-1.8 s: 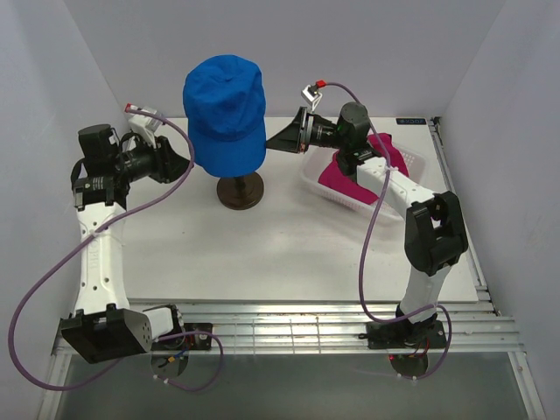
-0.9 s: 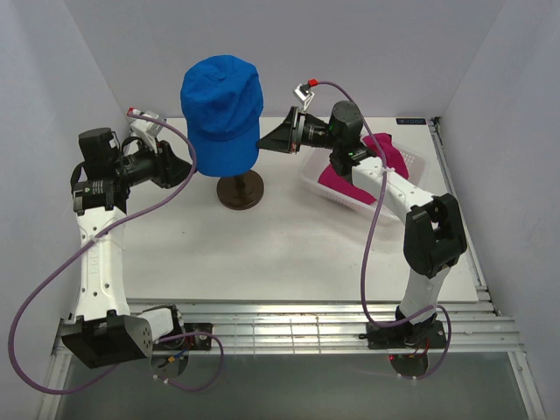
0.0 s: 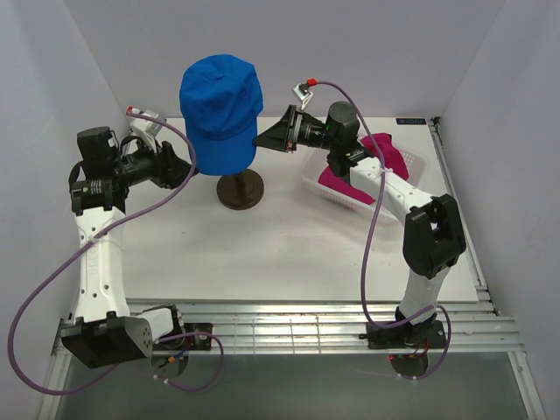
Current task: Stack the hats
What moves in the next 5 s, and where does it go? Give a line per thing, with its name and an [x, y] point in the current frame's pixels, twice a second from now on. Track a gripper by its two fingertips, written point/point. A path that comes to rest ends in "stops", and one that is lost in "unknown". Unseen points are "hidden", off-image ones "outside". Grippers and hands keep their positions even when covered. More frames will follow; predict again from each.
robot's left gripper: [188, 162]/[198, 168] [185, 158]/[197, 167] [166, 100]/[181, 106] [171, 82]/[183, 81] [189, 89]/[194, 89] [192, 91]/[194, 91] [192, 92]/[195, 92] [175, 87]/[193, 87] [156, 94]/[182, 93] [138, 110]/[169, 112] [145, 116]/[174, 119]
robot's right gripper: [252, 141]/[253, 142] [263, 138]/[268, 141] [282, 67]/[294, 61] [259, 76]/[267, 75] [252, 76]/[254, 76] [255, 86]/[255, 86] [256, 89]/[258, 89] [275, 85]/[289, 87] [363, 119]/[378, 121] [384, 156]/[401, 159] [382, 155]/[388, 157]

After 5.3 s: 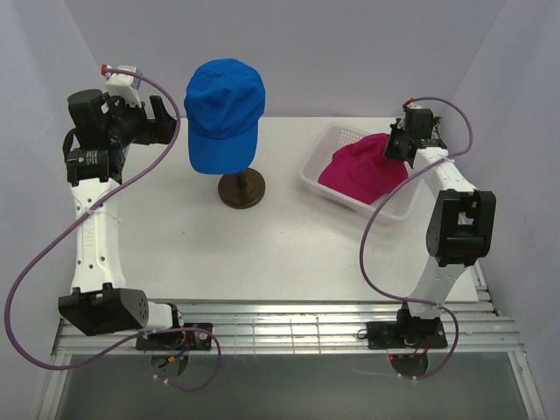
magenta cap: [365, 168] [366, 167] [365, 168] [365, 168] [366, 166] [369, 156] [365, 141] [329, 112] [290, 88] [240, 89] [213, 79]
robot's left gripper: [148, 118]/[176, 122] [150, 119]/[178, 122] [154, 125]/[182, 128] [156, 126]/[183, 130] [157, 126]/[184, 130] [158, 126]/[185, 130] [162, 127]/[188, 133] [165, 98]/[191, 117] [200, 127]/[207, 141] [209, 122]/[211, 138] [211, 128]/[211, 128]
robot's right gripper: [386, 153]/[386, 153] [390, 133]/[398, 134] [371, 158]/[389, 162] [365, 166]/[377, 168] [369, 164]/[369, 164] [375, 150]/[375, 150] [378, 135]/[378, 135] [366, 83]/[366, 83] [304, 77]/[304, 77] [239, 78]/[239, 78] [228, 75]/[229, 75]

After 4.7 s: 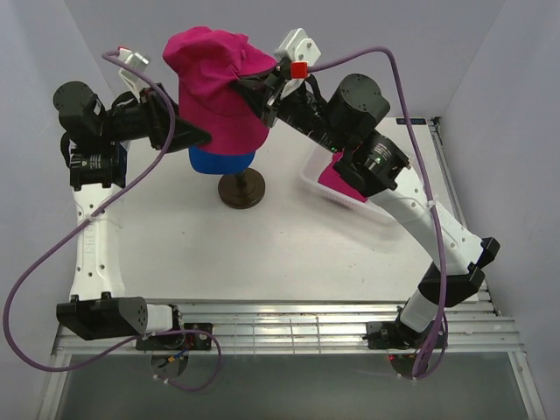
magenta cap: [220, 89] [208, 72] [203, 66] [202, 66] [200, 69] [211, 64] [276, 18] [349, 79] [364, 124] [336, 74] [298, 62]
robot's left gripper: [210, 125]/[211, 134] [210, 120]/[210, 120] [207, 116]/[207, 116] [206, 116]/[206, 116] [206, 118]/[206, 118] [206, 115]/[205, 118] [207, 116]/[204, 126] [202, 115]/[200, 126] [202, 115]/[199, 126] [202, 116]/[199, 127] [203, 120]/[200, 130]
robot's right gripper: [230, 78]/[230, 78] [235, 100]/[265, 68] [229, 142]/[255, 107] [209, 125]/[225, 100] [212, 103]/[219, 92] [223, 84]/[224, 84] [291, 48]/[291, 48] [377, 91]/[377, 91] [383, 123]/[383, 123] [366, 70]/[366, 70] [300, 47]/[300, 47]

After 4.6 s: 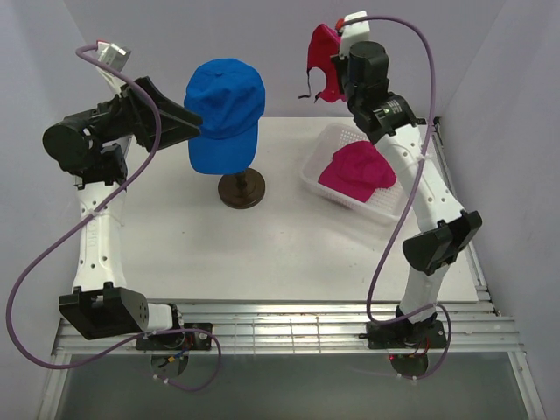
magenta cap: [331, 64] [289, 61] [248, 58] [223, 58] [224, 61] [222, 67] [217, 83] [219, 93] [220, 102] [221, 111] [221, 115]
robot's left gripper: [202, 117]/[200, 128] [203, 121]/[200, 130] [203, 123]/[201, 132] [193, 124]/[193, 132] [163, 126]/[171, 129] [179, 156]/[186, 159] [195, 162]/[198, 163] [197, 160]/[197, 160] stops
robot's right gripper: [349, 67]/[349, 67] [285, 44]/[285, 44] [241, 53]/[241, 53] [239, 68]/[239, 68] [243, 67]/[243, 67] [231, 84]/[231, 84] [221, 104]/[221, 104] [226, 116]/[226, 116] [226, 123]/[226, 123] [228, 142]/[228, 135] [217, 166]/[217, 143]

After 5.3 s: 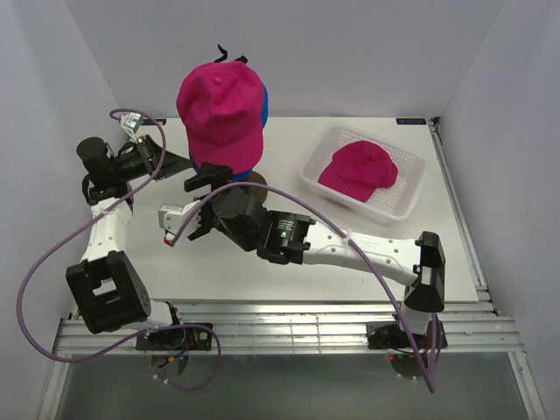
robot's right gripper: [202, 195]/[203, 164] [228, 174]/[240, 138] [273, 162]/[284, 154] [262, 151]/[269, 145] [258, 147]/[264, 143] [256, 146]/[260, 142] [256, 147]/[258, 146] [253, 150]/[253, 150] [254, 159]/[254, 159] [249, 167]/[249, 167] [245, 163]/[245, 163]

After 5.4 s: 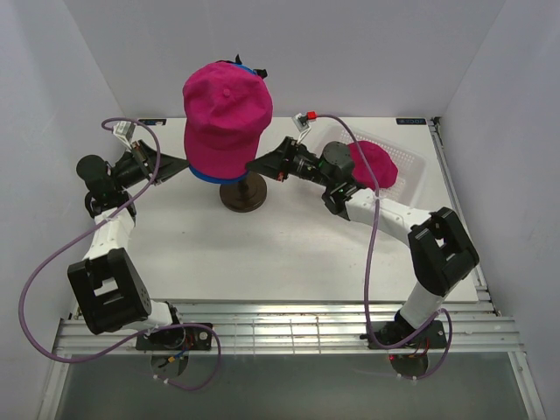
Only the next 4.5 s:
blue cap: [226, 122] [226, 122] [225, 121] [226, 120] [229, 118] [230, 117] [232, 116] stops
robot's left gripper: [190, 162]/[190, 162] [189, 164]/[189, 163] [188, 167]/[188, 165] [193, 165]/[193, 162] [197, 162]/[198, 160] [170, 126]/[180, 126] [207, 59]/[221, 66] [225, 61]/[239, 68] stops
robot's right gripper: [245, 165]/[245, 165] [244, 161]/[244, 161] [244, 163]/[244, 163] [245, 163]/[245, 163] [247, 160]/[247, 160] [249, 162]/[249, 162] [251, 161]/[251, 161] [255, 162]/[258, 163] [272, 146]/[286, 142] [275, 53]/[284, 48]

